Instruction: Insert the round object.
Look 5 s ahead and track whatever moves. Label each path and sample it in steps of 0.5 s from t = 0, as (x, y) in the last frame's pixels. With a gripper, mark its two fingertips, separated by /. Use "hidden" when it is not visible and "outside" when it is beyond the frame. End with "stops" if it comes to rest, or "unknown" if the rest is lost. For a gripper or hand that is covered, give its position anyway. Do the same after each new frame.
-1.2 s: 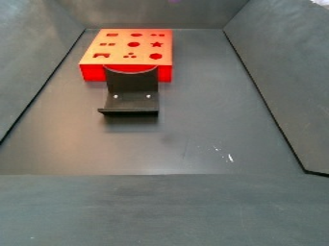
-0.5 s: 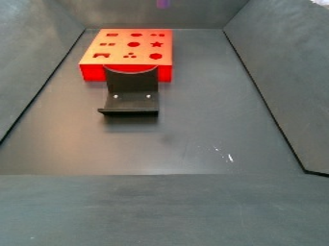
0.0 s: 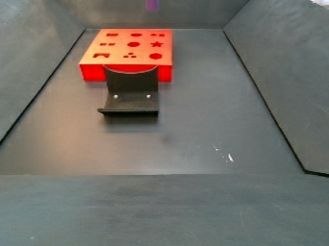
purple cylindrical peg: (152, 5) (141, 9) (132, 14) (131, 17) (131, 20) (131, 22) (130, 24) (133, 26) (134, 29) stops
robot gripper: outside outside outside outside outside outside (119, 3)/(135, 2) (123, 11)/(139, 10) (124, 17)/(140, 16) stops

